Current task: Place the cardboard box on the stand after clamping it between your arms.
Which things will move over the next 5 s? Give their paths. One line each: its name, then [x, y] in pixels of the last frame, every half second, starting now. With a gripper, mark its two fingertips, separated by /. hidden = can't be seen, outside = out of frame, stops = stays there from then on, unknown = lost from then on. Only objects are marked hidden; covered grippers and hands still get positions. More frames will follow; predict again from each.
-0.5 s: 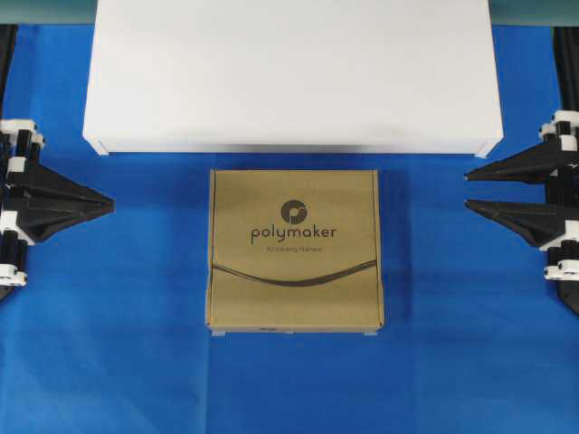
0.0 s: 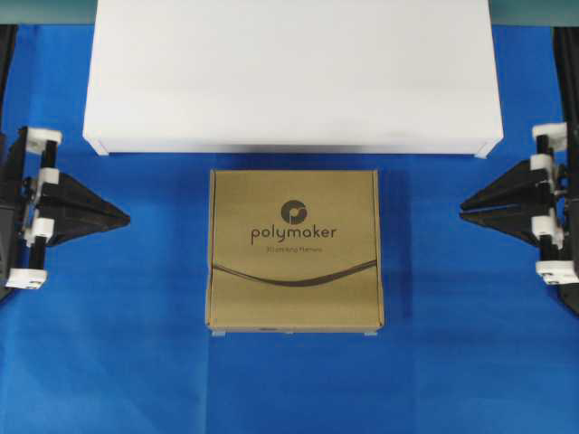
brown cardboard box: [295, 250] [295, 250] [295, 250] [295, 250] [295, 247] [297, 239] [298, 231] [301, 216] [305, 185] [305, 139] [306, 93]
left black gripper: [129, 218]/[129, 222] [144, 237]/[144, 241] [158, 257]/[158, 260] [180, 269]/[180, 271] [200, 265]/[200, 268] [202, 255]/[202, 258] [203, 245]/[203, 248] [206, 228]/[206, 232] [211, 194]/[211, 198] [218, 148]/[218, 151] [221, 97]/[221, 101]
right black gripper: [460, 206]/[460, 215] [455, 227]/[455, 233] [450, 247]/[450, 251] [429, 262]/[429, 264] [400, 262]/[400, 265] [399, 253]/[399, 256] [397, 244]/[397, 248] [398, 230]/[398, 233] [400, 197]/[400, 200] [398, 142]/[398, 146] [396, 93]/[396, 97]

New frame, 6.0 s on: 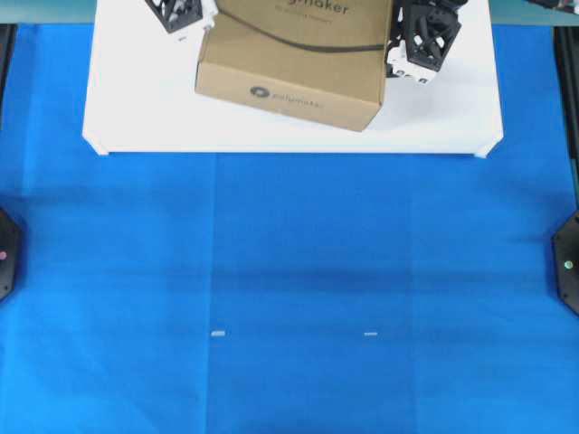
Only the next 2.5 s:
brown cardboard box: [301, 35] [298, 46] [295, 57] stops
left black gripper: [221, 7]/[221, 11] [219, 28]/[219, 32] [217, 49]/[217, 53] [216, 45]/[216, 49] [210, 61]/[210, 64] [188, 57]/[188, 61]
right black gripper: [385, 71]/[385, 74] [382, 73]/[382, 76] [379, 75]/[379, 78] [380, 72]/[380, 76] [382, 63]/[382, 67] [398, 63]/[398, 67]

